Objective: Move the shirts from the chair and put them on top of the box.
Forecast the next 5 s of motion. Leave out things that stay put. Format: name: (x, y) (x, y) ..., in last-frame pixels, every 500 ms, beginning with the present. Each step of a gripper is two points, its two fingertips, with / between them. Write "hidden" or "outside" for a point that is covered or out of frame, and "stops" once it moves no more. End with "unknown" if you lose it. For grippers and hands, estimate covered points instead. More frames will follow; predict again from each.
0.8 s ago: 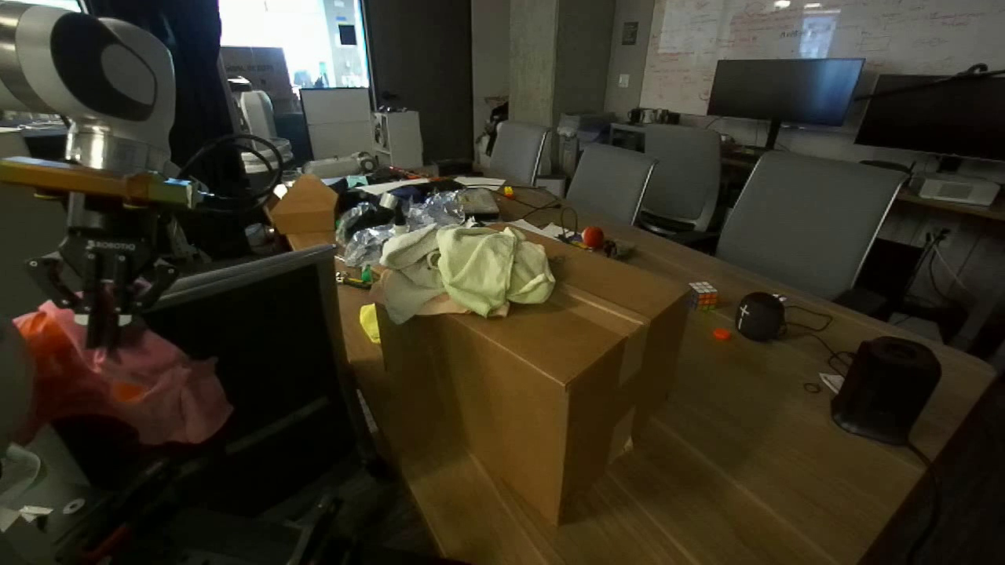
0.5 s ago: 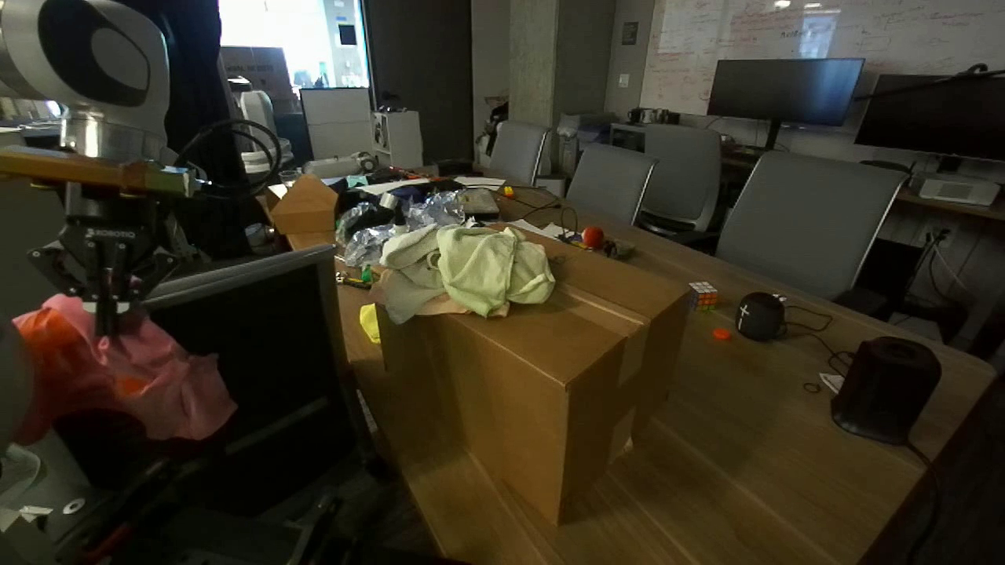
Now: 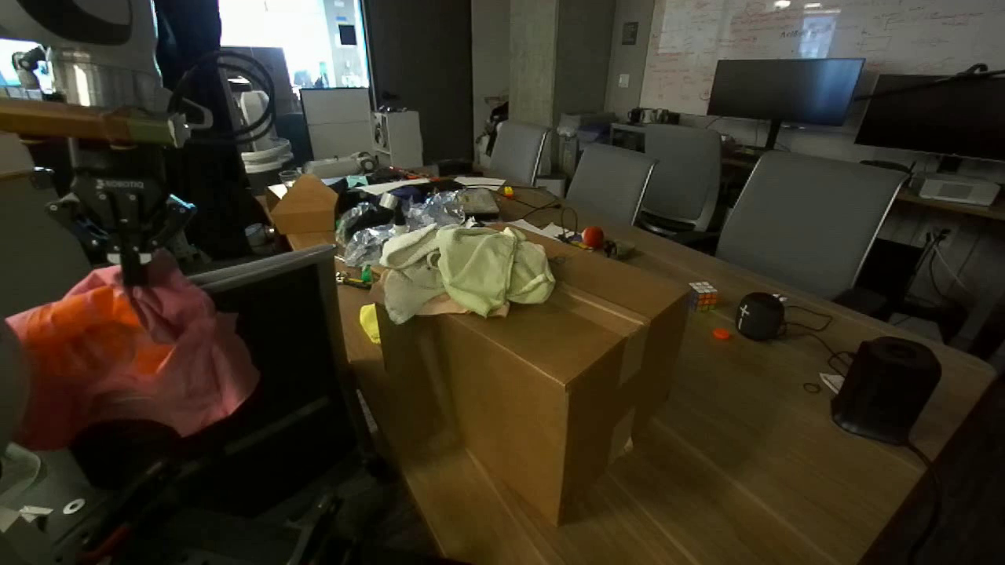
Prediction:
pink shirt with orange print: (129, 358) (201, 306) (306, 235) (386, 160) (454, 113) (473, 165) (492, 218) (510, 267) stops
gripper: (137, 284)/(134, 284) (210, 205)/(207, 205) (289, 116)/(286, 117) (373, 18)/(370, 19) outside outside outside outside (599, 18)/(520, 15) (613, 153)/(527, 142) (596, 281)/(508, 264)

